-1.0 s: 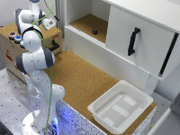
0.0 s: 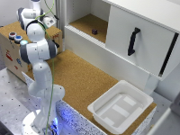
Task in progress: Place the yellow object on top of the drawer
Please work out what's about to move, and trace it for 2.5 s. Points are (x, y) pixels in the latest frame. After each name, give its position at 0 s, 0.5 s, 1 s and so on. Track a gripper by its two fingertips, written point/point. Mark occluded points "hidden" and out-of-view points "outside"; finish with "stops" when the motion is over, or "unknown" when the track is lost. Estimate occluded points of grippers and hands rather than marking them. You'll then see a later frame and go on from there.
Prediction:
gripper: (38, 30)/(36, 32) (39, 25)/(32, 30) (40, 23)/(32, 28) (42, 24)/(33, 28) (53, 30)/(44, 34) (60, 41)/(51, 45)

